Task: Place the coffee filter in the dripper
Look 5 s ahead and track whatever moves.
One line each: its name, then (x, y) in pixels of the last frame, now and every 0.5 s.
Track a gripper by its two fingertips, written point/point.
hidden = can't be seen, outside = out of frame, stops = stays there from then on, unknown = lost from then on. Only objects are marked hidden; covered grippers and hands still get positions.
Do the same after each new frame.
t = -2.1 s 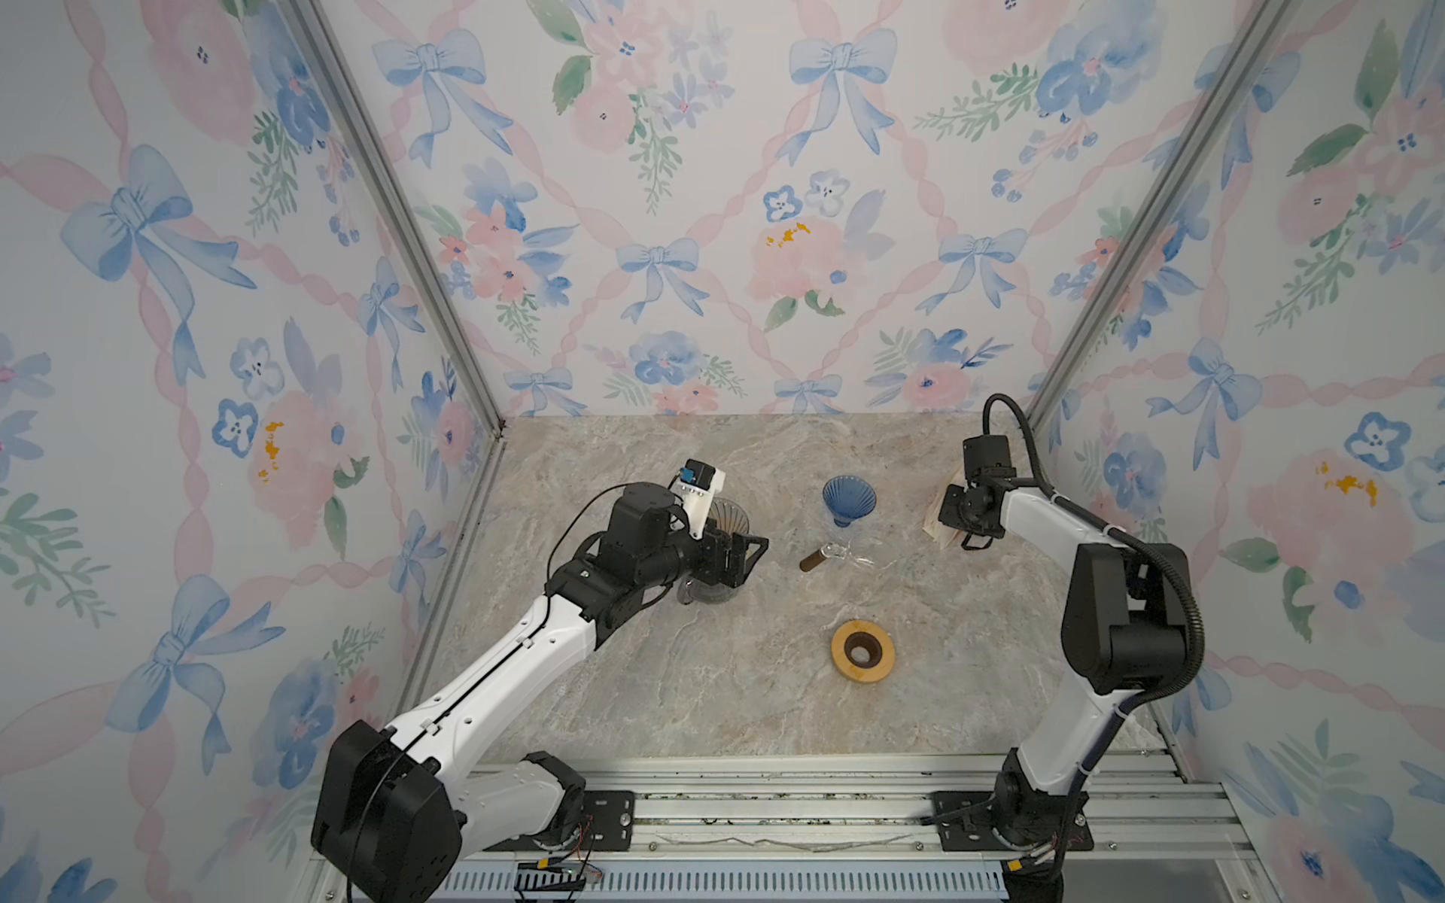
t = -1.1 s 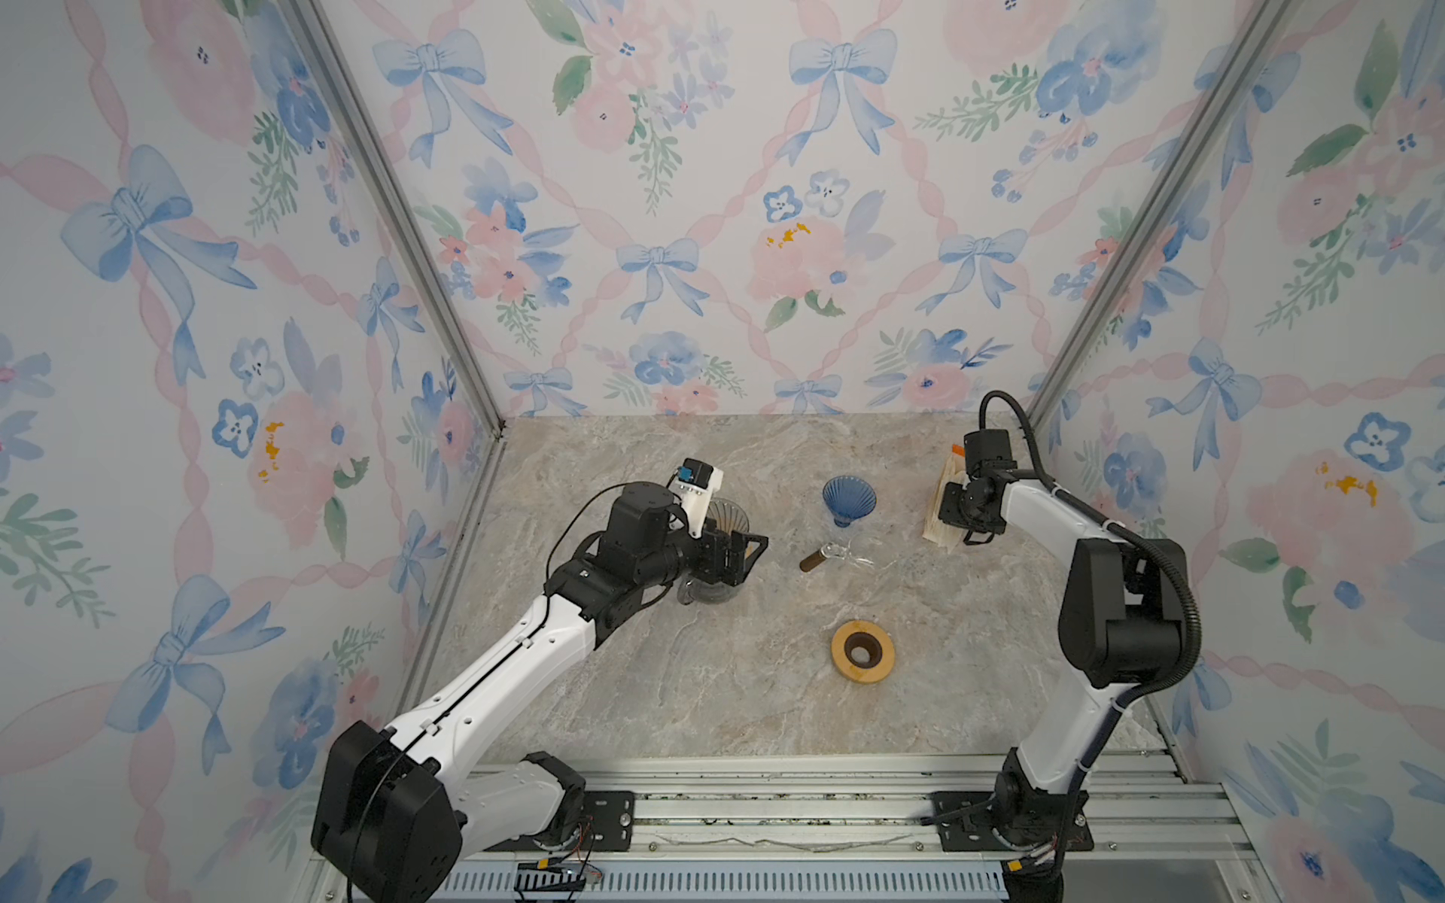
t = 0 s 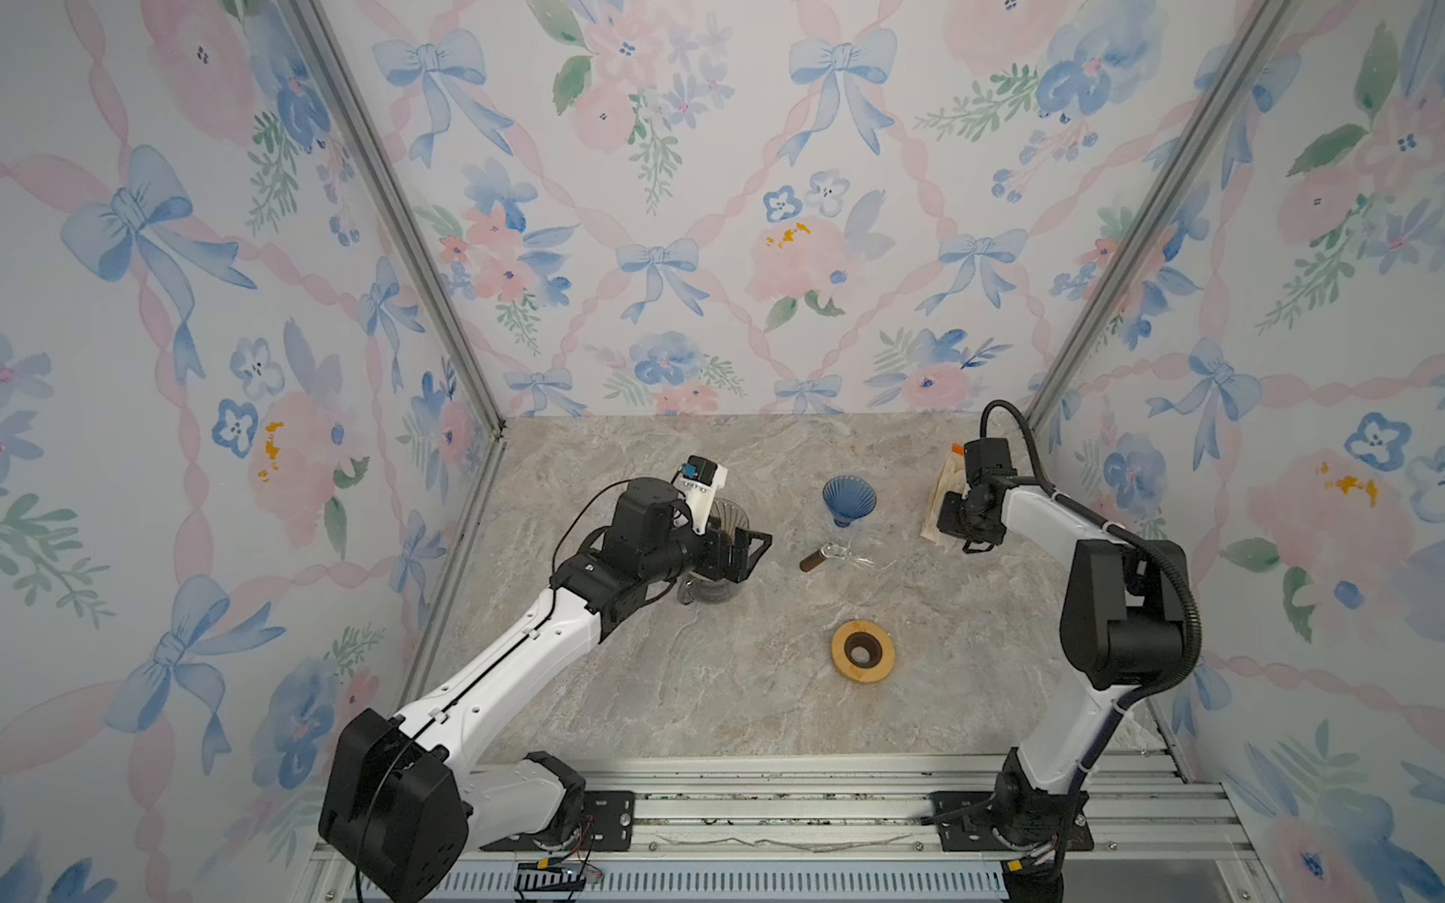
white paper coffee filter: hidden hidden hidden hidden hidden (972, 493) (976, 489) (979, 483) (988, 469) (967, 445) (822, 427)
robot's left gripper: (721, 524)/(769, 540) (722, 524)/(769, 540) (722, 525)/(770, 541) (722, 525)/(770, 541) (725, 522)/(773, 537) (721, 517)/(770, 532) (718, 515)/(767, 529) (718, 515)/(767, 529) (720, 515)/(769, 529) (724, 495)/(774, 510) (690, 488)/(742, 498)
robot's right gripper: (956, 526)/(963, 528) (956, 524)/(964, 526) (960, 523)/(961, 524) (961, 522)/(962, 522) (967, 517)/(968, 518) (977, 513)/(978, 513) (978, 509)/(979, 509) (976, 507)/(977, 507) (984, 495)/(986, 495) (976, 461)/(977, 461) (837, 439)/(837, 439)

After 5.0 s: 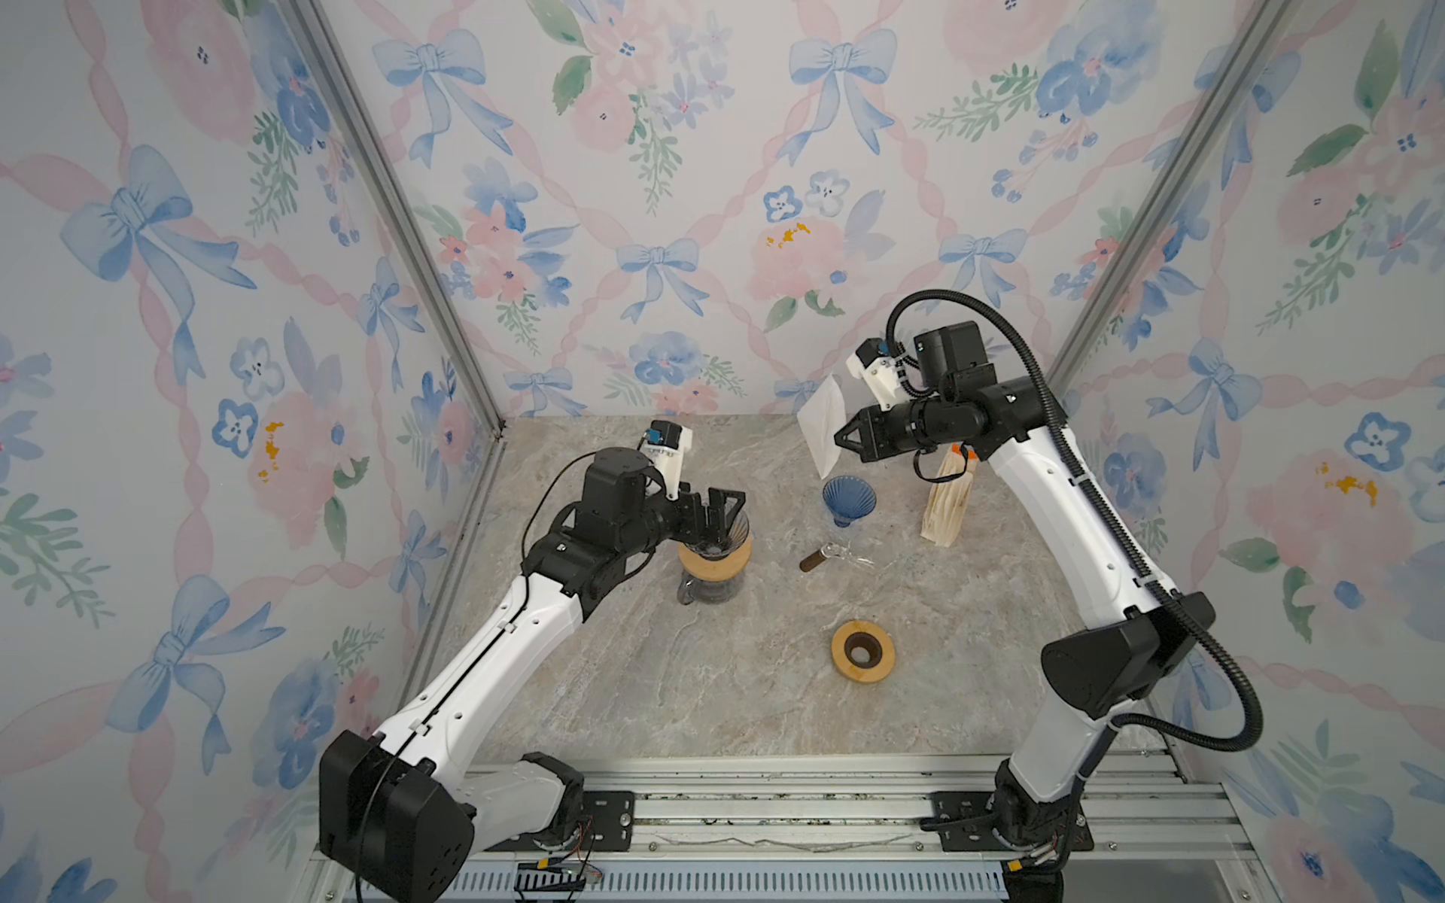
white paper coffee filter: (822, 427) (747, 443) (735, 485) (731, 515) (726, 516) (722, 517) (718, 517) stops
robot's left gripper: (690, 488)/(742, 498) (651, 489)/(707, 496) (661, 499)/(715, 504) (687, 497)/(737, 502) (693, 505)/(732, 507) (679, 515)/(711, 514) (676, 518)/(707, 517) (671, 524)/(700, 522) (661, 532)/(691, 531) stops
robot's right gripper: (836, 439)/(837, 439) (765, 457)/(766, 457) (750, 502)/(750, 502) (743, 530)/(744, 530) (737, 526)/(738, 526) (735, 527)/(736, 527) (734, 523)/(744, 523) (731, 522)/(749, 518) (735, 520)/(756, 514) (731, 521)/(755, 514) (728, 529)/(754, 522)

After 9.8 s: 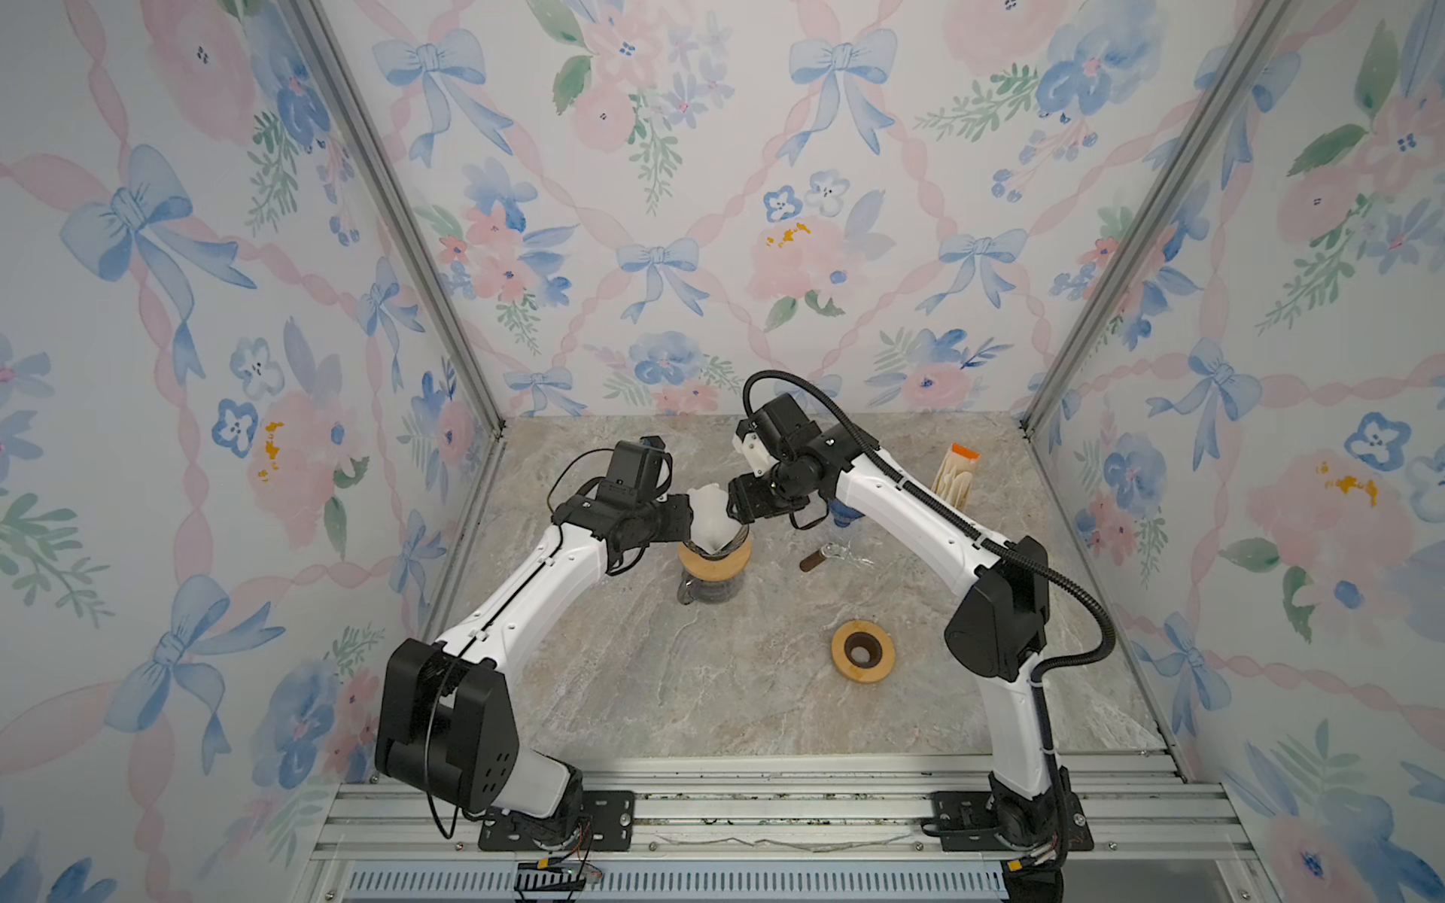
robot's left gripper: (662, 517)/(692, 516) (664, 524)/(694, 523) (670, 527)/(700, 526) (669, 528)/(699, 528) (669, 528)/(699, 528) (669, 528)/(699, 527) (669, 527)/(700, 527) (674, 533)/(706, 533) (672, 539)/(705, 539) (675, 506)/(711, 505) (674, 490)/(716, 492)
robot's right gripper: (730, 511)/(762, 504) (727, 527)/(758, 519) (719, 527)/(750, 519) (723, 533)/(754, 525) (721, 533)/(752, 524) (729, 528)/(760, 519) (725, 530)/(755, 522) (725, 532)/(756, 523) (725, 532)/(757, 524) (724, 507)/(756, 499) (768, 505)/(800, 500)

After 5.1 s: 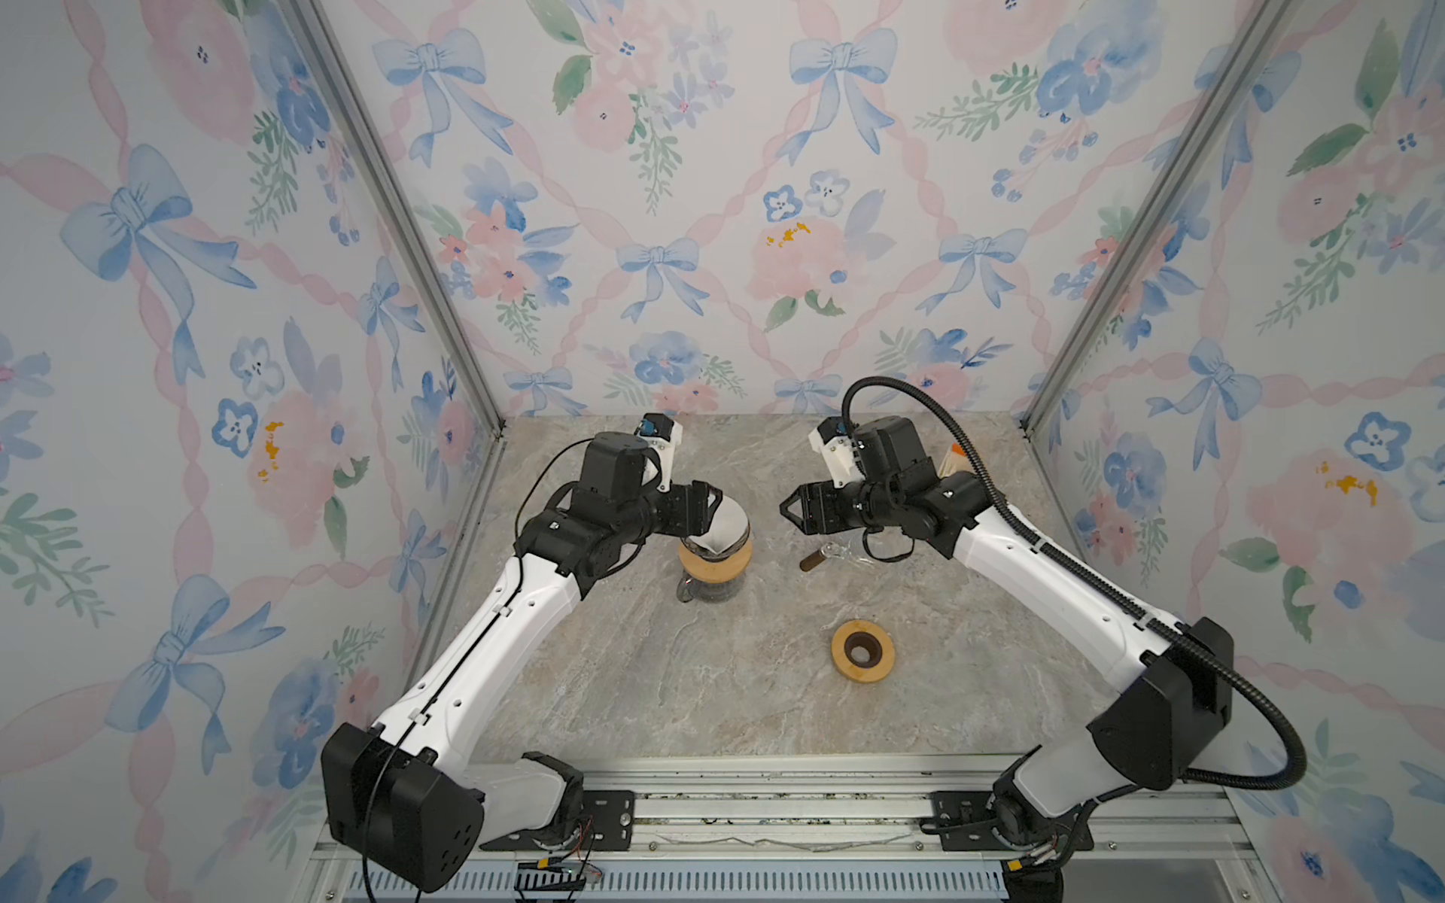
wooden ring: (863, 650) (863, 650) (863, 650) (863, 650) (862, 650) (861, 646) (866, 637) (871, 628) (873, 593) (871, 540) (869, 529)
robot's left gripper: (677, 492)/(721, 497) (696, 528)/(745, 546) (718, 572)/(764, 600) (732, 598)/(776, 630) (735, 605)/(780, 635) (737, 606)/(782, 636) (745, 596)/(790, 626) (747, 591)/(793, 621) (759, 570)/(806, 601) (767, 543)/(817, 577) (765, 543)/(814, 576)
robot's right gripper: (783, 508)/(816, 503) (855, 545)/(888, 548) (884, 628)/(912, 643) (872, 648)/(896, 665) (868, 654)/(885, 669) (868, 645)/(880, 656) (866, 643)/(874, 648) (876, 640)/(881, 643) (892, 590)/(897, 592) (882, 528)/(885, 531) (883, 525)/(886, 529)

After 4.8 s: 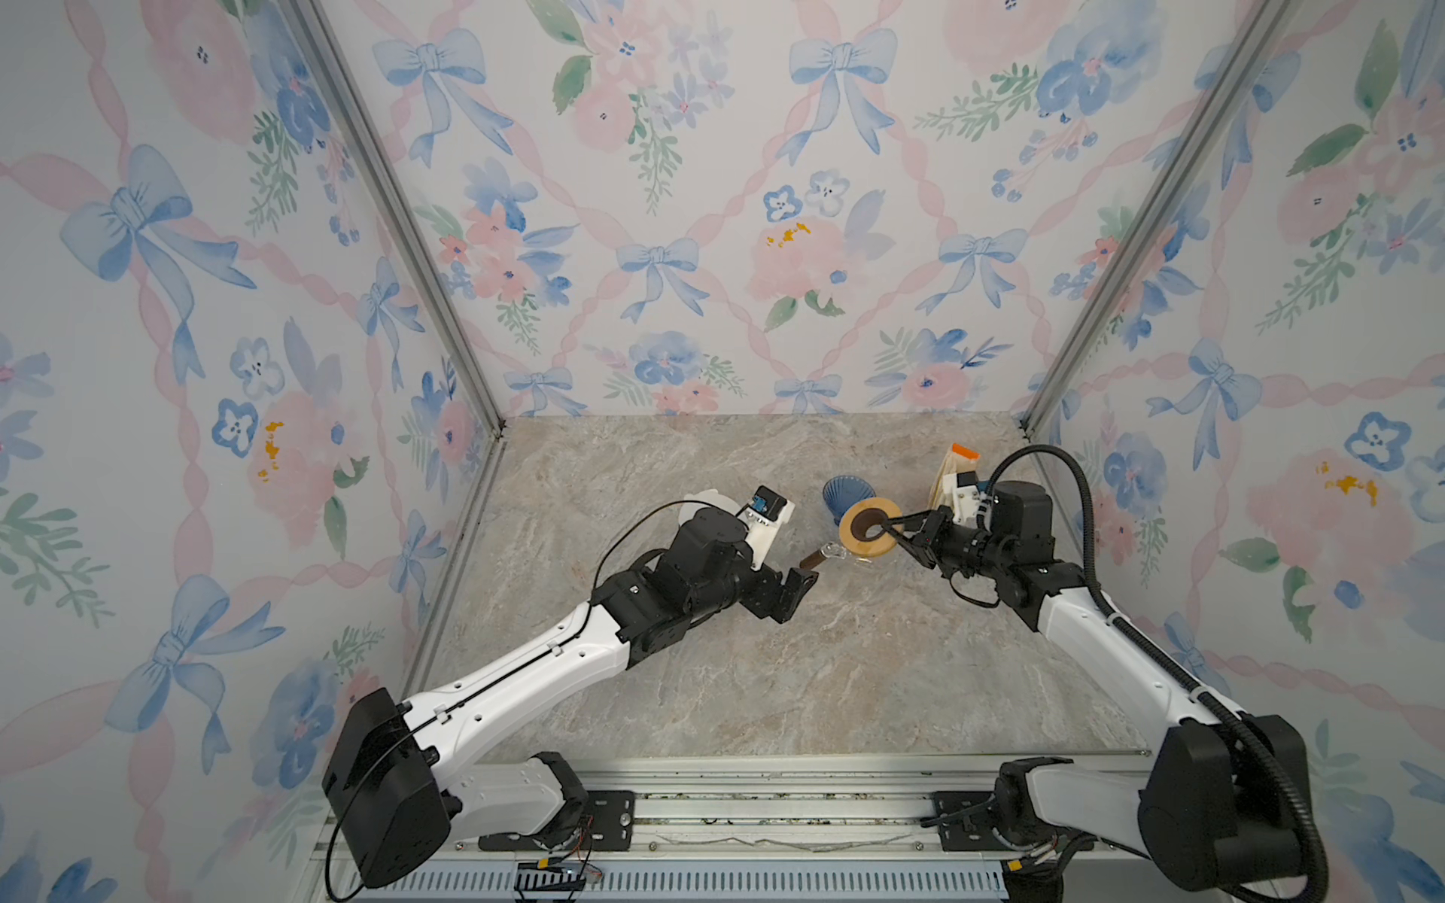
robot's left gripper: (766, 543)/(815, 577) (766, 543)/(815, 576) (771, 540)/(820, 573) (775, 538)/(823, 571) (776, 536)/(825, 570) (777, 532)/(825, 566) (763, 495)/(816, 526) (752, 487)/(806, 511) (750, 489)/(803, 511) (747, 493)/(800, 514) (745, 500)/(798, 521)
robot's right gripper: (885, 524)/(888, 528) (884, 528)/(887, 532) (884, 537)/(886, 541) (888, 535)/(893, 546) (897, 542)/(906, 557) (910, 525)/(925, 539) (913, 490)/(932, 500) (880, 485)/(903, 492) (866, 493)/(890, 500) (854, 501)/(873, 506) (857, 497)/(864, 499)

